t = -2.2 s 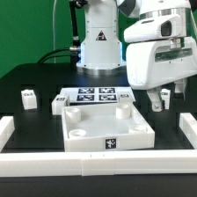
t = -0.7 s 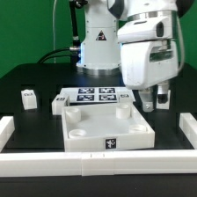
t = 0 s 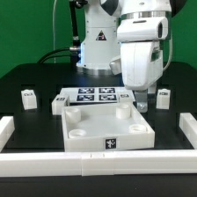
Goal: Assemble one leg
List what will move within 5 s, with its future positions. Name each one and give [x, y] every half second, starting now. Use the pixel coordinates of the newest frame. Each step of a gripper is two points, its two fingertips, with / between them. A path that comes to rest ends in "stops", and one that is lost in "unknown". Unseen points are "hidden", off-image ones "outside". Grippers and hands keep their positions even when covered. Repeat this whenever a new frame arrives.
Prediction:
white square tabletop: [106, 126] [106, 126] [106, 126] [106, 126] [106, 126] [106, 126] [105, 126] [104, 126] [111, 127] [124, 128] [137, 131]
gripper: [144, 110]/[150, 103] [124, 113]/[121, 105] [122, 114]/[115, 105] [114, 109]/[108, 101] [105, 116]/[101, 106] [106, 119]/[102, 108] [104, 114]/[103, 113] [103, 114]/[103, 113] [119, 116]/[119, 115] [124, 116]/[124, 115] [143, 119]/[143, 118]

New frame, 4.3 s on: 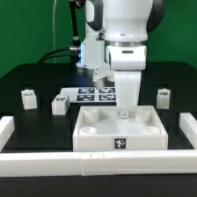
white square tabletop: [119, 127] [132, 130] [144, 132] [149, 133] stops
gripper: [124, 116]/[123, 115] [132, 117]/[132, 116] [148, 121]/[147, 120] [150, 125]/[145, 116] [150, 126]/[145, 115] [148, 109]/[143, 100] [145, 103]/[145, 95] [137, 102]/[154, 95] [137, 98]/[165, 96] [148, 95]/[176, 96] [144, 95]/[172, 96]

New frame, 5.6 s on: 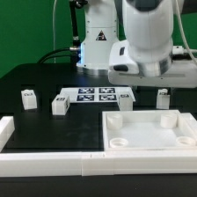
white table leg with tags: [163, 99] [163, 99] [164, 99] [164, 99] [164, 99] [165, 94] [169, 75] [171, 76] [172, 72] [181, 71] [173, 87]
gripper: [141, 92]/[168, 93] [152, 89]/[179, 91] [152, 96]/[178, 98] [152, 96]/[177, 98] [159, 97]/[170, 97] [159, 91]/[170, 92] [162, 71]/[174, 71] [166, 77]/[180, 76] [167, 69]/[181, 68] [173, 69]/[187, 67] [165, 84]/[180, 82]

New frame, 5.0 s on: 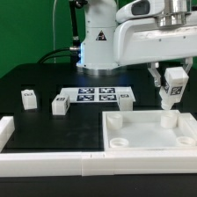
white square tabletop: [149, 133] [149, 133] [149, 133] [149, 133] [149, 133] [146, 132] [143, 131] stops
white table leg with tags: [173, 87] [175, 89] [187, 96] [195, 107] [190, 115] [187, 118] [183, 119] stops
gripper: [165, 84]/[180, 82] [162, 85]/[177, 83] [181, 95]/[195, 92] [190, 103]/outside [181, 115]/outside [177, 116]/[193, 114] [172, 117]/[187, 115] [162, 118]/[195, 114] [163, 108]/outside [158, 121]/[194, 116] [163, 119]/outside

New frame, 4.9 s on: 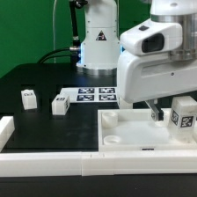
white square tabletop: [143, 131] [143, 131] [143, 131] [147, 130] [149, 131] stops
gripper: [162, 120]/outside [166, 121]/[194, 115] [172, 120]/[188, 116] [175, 117]/[192, 119] [183, 116]/[195, 122] [185, 116]/outside [174, 114]/outside [167, 121]/outside [175, 121]/[195, 117] [177, 120]/[194, 118] [179, 118]/[195, 122]

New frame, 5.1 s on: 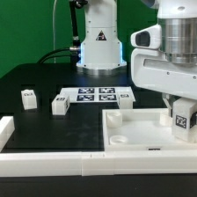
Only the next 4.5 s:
white table leg with tags: [185, 119] [186, 120] [186, 120] [186, 120] [186, 120] [186, 120] [185, 121] [186, 122] [188, 123] [188, 123]
gripper: [179, 118]/[194, 122] [177, 116]/outside [171, 116]/outside [171, 123]/outside [179, 123]/outside [177, 123]/[194, 121] [176, 121]/[194, 123] [178, 120]/[191, 125] [168, 119]/outside [166, 123]/outside

